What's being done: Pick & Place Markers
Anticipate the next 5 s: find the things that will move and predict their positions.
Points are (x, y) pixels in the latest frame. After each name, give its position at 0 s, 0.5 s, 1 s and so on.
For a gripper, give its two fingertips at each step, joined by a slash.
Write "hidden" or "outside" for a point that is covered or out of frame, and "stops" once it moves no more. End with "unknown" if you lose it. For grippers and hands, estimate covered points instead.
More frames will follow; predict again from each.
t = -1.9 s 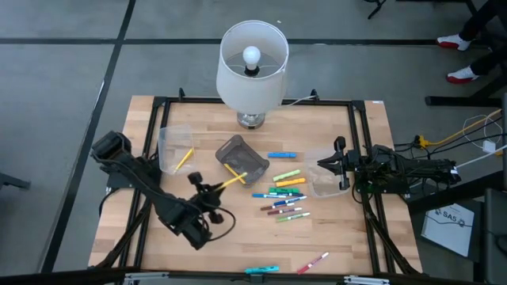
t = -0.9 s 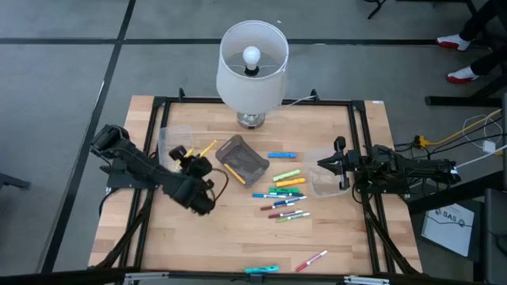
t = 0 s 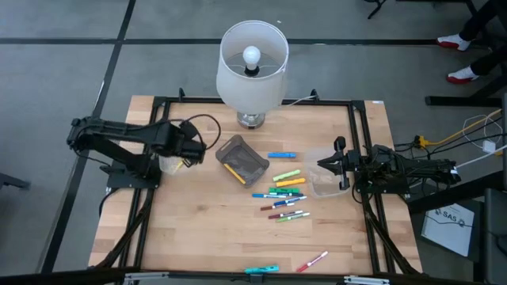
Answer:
robot's left gripper: (181, 138)/(182, 140) (176, 140)/(177, 141) (177, 140)/(178, 141) (179, 142)/(180, 144) (179, 146)/(181, 148) (174, 144)/(176, 147) (168, 141)/(170, 144) (177, 141)/(179, 144) (209, 144)/(210, 148) (244, 170)/(244, 174) (256, 211)/(254, 215)

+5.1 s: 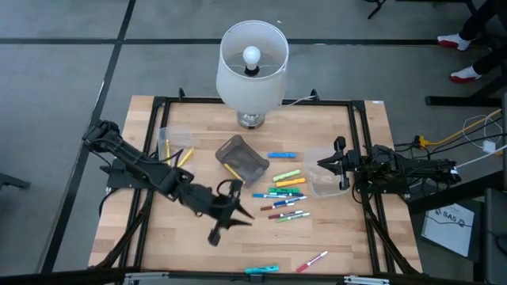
robot's left gripper: (254, 218)/(252, 223) (253, 238)/(250, 243) (269, 246)/(267, 251) (275, 250)/(274, 254) (296, 216)/(296, 221) (303, 181)/(303, 186) (301, 177)/(301, 182) (290, 186)/(290, 190) (289, 189)/(288, 193) (283, 199)/(283, 203) (272, 203)/(272, 207)

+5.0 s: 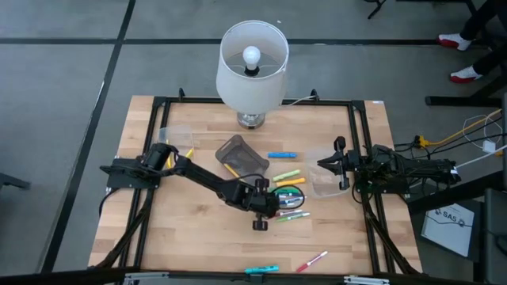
brown marker: (277, 206) (277, 206) (277, 206) (277, 207) (278, 202) (288, 185) (298, 167) (305, 160) (309, 157) stops
robot's left gripper: (272, 203)/(272, 207) (267, 205)/(267, 209) (263, 204)/(264, 208) (264, 206)/(264, 207) (268, 202)/(268, 203) (276, 192)/(276, 193) (286, 173)/(287, 174) (291, 166)/(291, 167) (298, 163)/(298, 164) stops
robot's right gripper: (317, 165)/(317, 163) (317, 165)/(317, 163) (317, 165)/(317, 163) (317, 165)/(317, 163) (317, 165)/(317, 163) (318, 163)/(318, 161) (319, 163)/(318, 161) (319, 163)/(318, 158) (319, 162)/(319, 152) (315, 162)/(314, 153) (311, 161)/(310, 152)

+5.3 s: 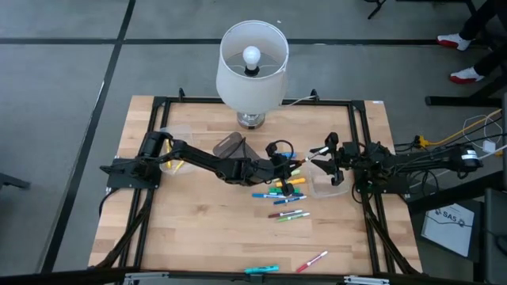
brown marker: (312, 156) (312, 157) (311, 157) (310, 158) (307, 158) (305, 159) (310, 163) (317, 164) (322, 166) stops
robot's left gripper: (300, 162)/(300, 163) (300, 162)/(300, 163) (300, 162)/(300, 164) (297, 162)/(301, 170) (285, 170)/(287, 183) (268, 181)/(270, 193) (273, 187)/(275, 199) (277, 201)/(276, 214) (275, 208)/(273, 221) stops
robot's right gripper: (310, 161)/(309, 152) (309, 159)/(308, 154) (309, 158)/(309, 155) (309, 160)/(308, 158) (302, 157)/(303, 155) (302, 158)/(302, 157) (309, 162)/(310, 161) (318, 164)/(319, 163) (323, 167)/(324, 166) stops

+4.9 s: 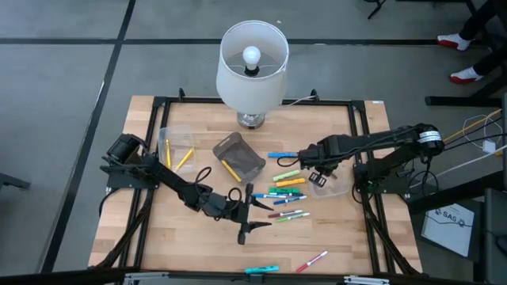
robot's right gripper: (323, 168)/(325, 164) (311, 167)/(313, 163) (305, 194)/(306, 190) (296, 226)/(296, 221) (297, 249)/(296, 244) (296, 253)/(296, 248) (302, 266)/(301, 261) (308, 268)/(307, 262) (306, 266)/(305, 261) (311, 268)/(310, 263) (310, 264)/(308, 259)

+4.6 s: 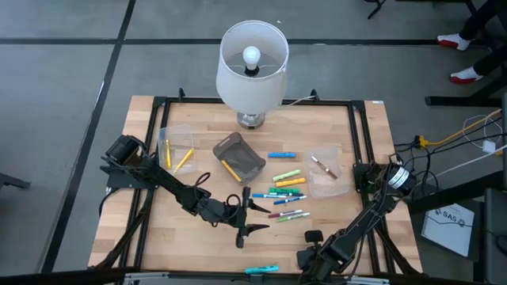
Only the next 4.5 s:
robot's right gripper: (311, 266)/(310, 262) (309, 264)/(308, 259) (309, 263)/(308, 261) (309, 260)/(308, 259) (311, 249)/(311, 247) (314, 242)/(313, 240) (311, 236)/(310, 234) (304, 221)/(304, 219) (316, 197)/(316, 195) (328, 180)/(328, 178)

